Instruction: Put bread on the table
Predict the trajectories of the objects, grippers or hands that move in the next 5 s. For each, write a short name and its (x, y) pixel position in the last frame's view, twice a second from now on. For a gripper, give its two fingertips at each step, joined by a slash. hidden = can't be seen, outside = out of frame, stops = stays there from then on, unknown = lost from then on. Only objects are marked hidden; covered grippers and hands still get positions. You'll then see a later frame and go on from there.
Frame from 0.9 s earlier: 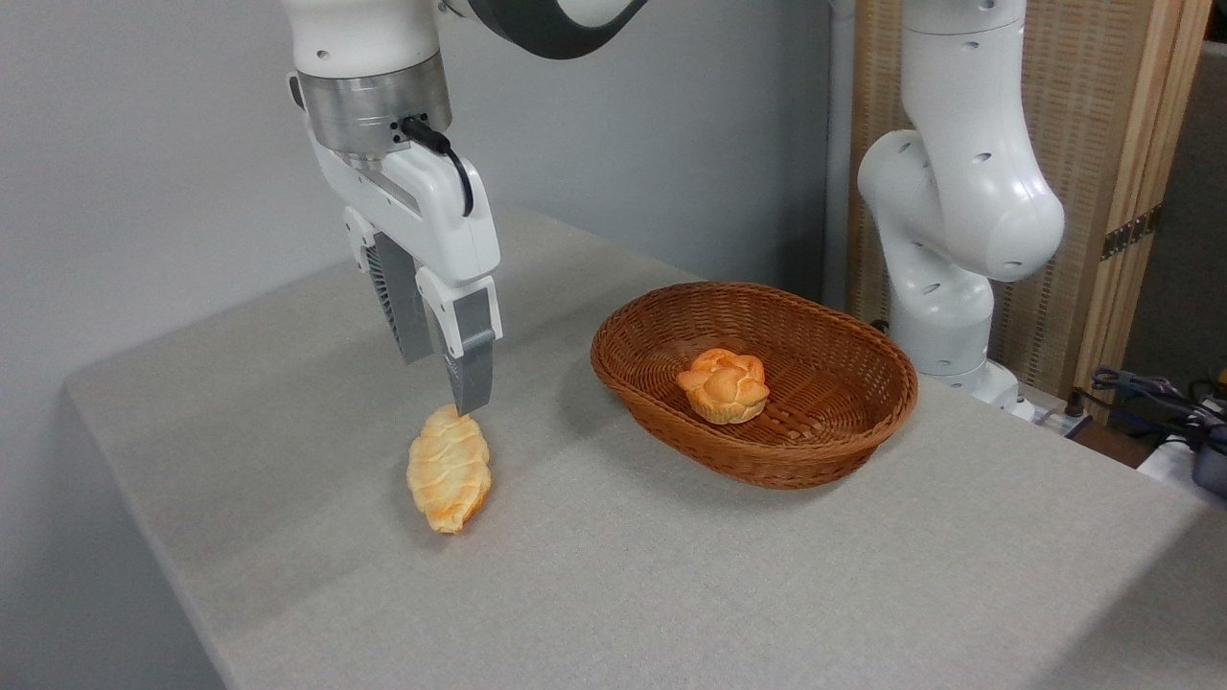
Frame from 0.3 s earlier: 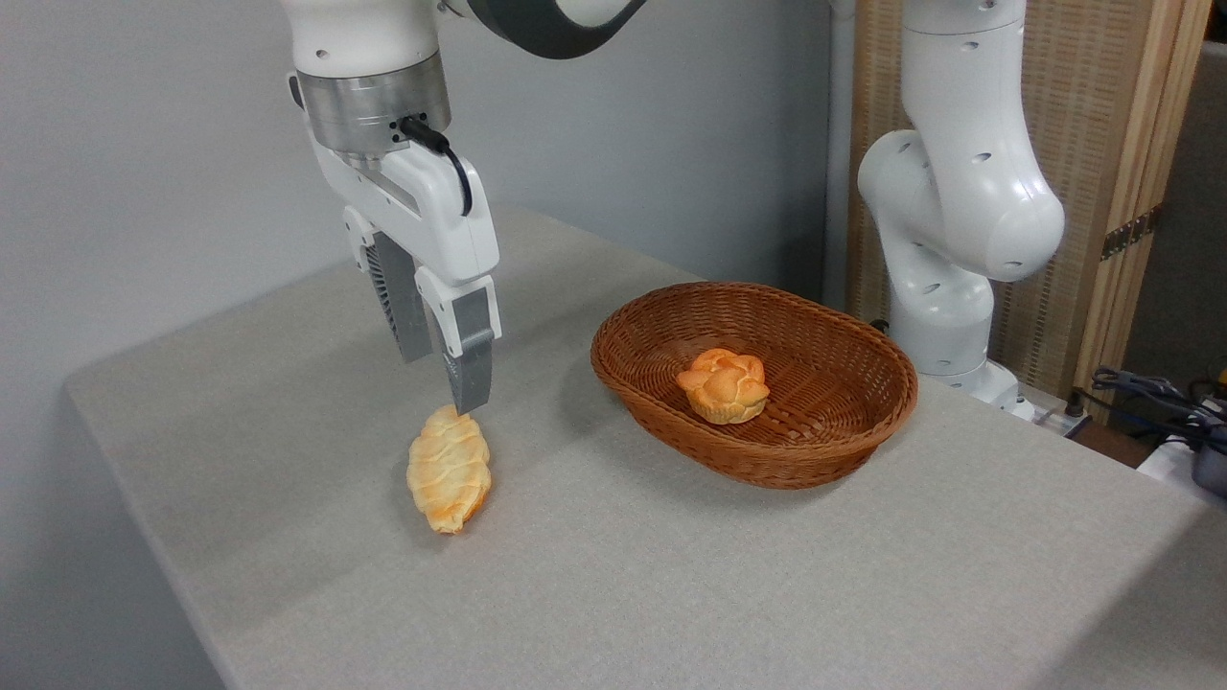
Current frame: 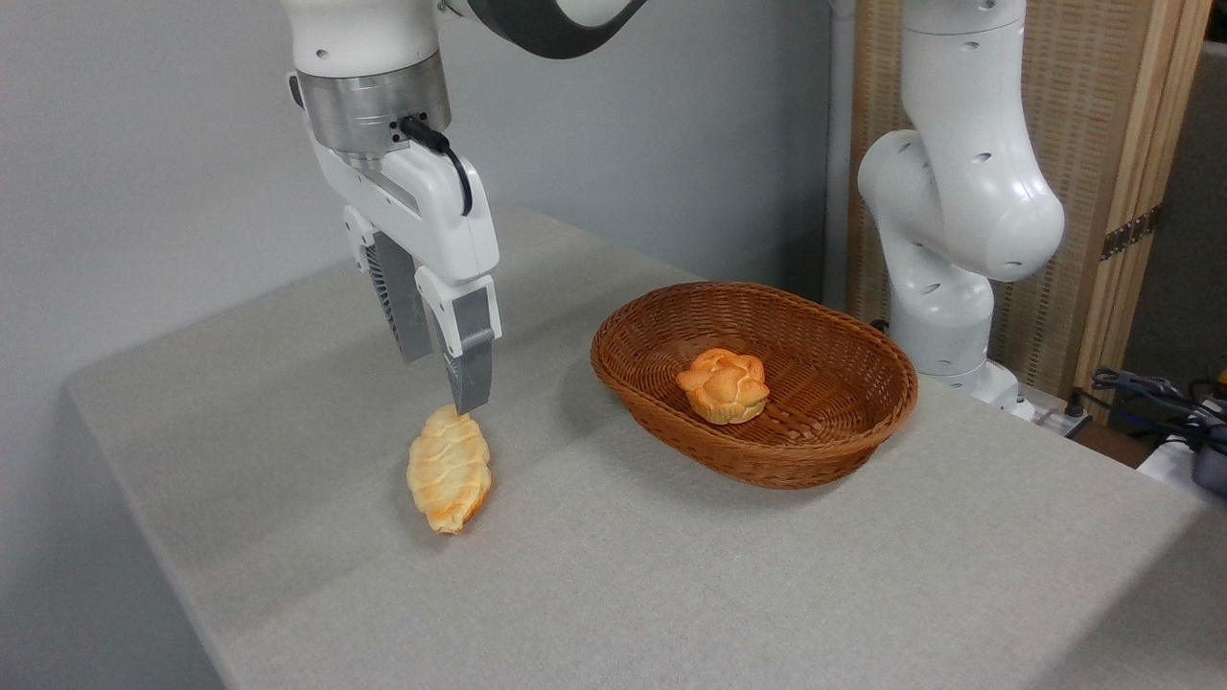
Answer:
round orange bread bun: (725, 385) (725, 385) (725, 385) (725, 385) (724, 380) (722, 366) (721, 359) (723, 362) (709, 347) (625, 330) (521, 458)
robot gripper: (472, 406)/(416, 357) (478, 405)/(423, 355) (554, 387)/(498, 338) (661, 381)/(605, 335) (716, 399)/(666, 355) (727, 405)/(688, 357) (730, 404)/(701, 359) (719, 395)/(698, 362) (704, 374)/(684, 345) (617, 358)/(602, 332) (518, 487)/(489, 450)

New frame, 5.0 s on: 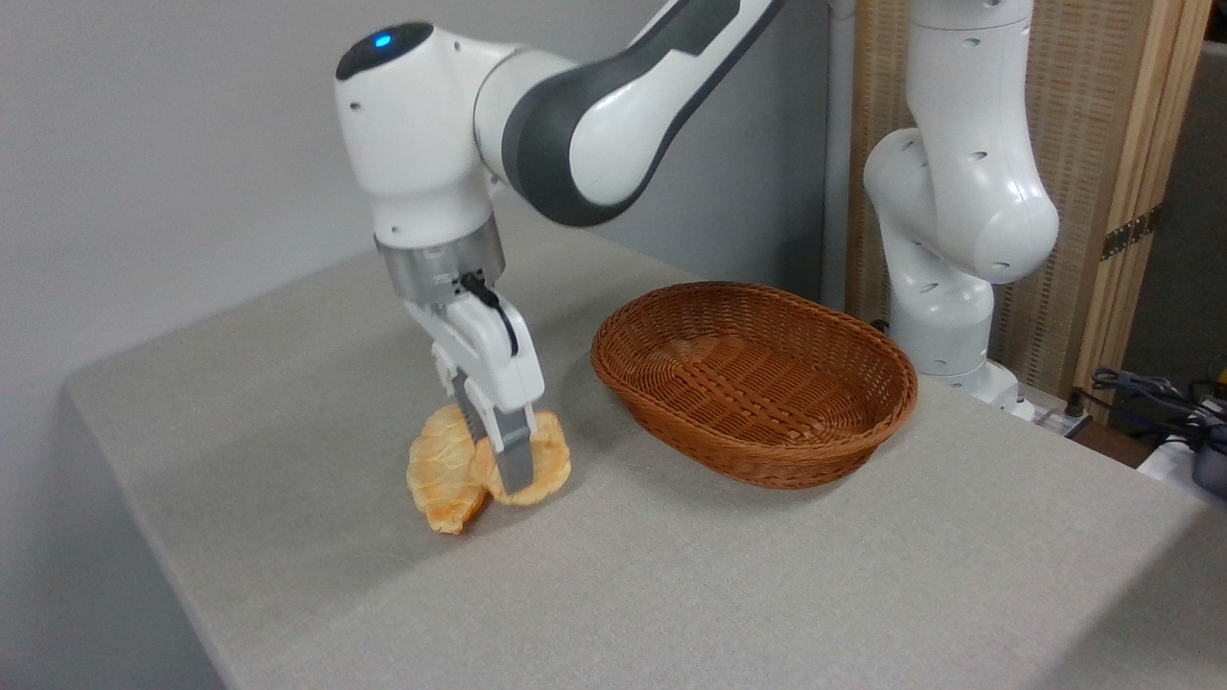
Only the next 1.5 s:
round orange bread bun: (521, 458) (519, 474) (516, 491) (514, 500)
robot gripper: (518, 487)/(489, 450) (497, 490)/(459, 447) (476, 493)/(430, 445) (464, 495)/(412, 443)

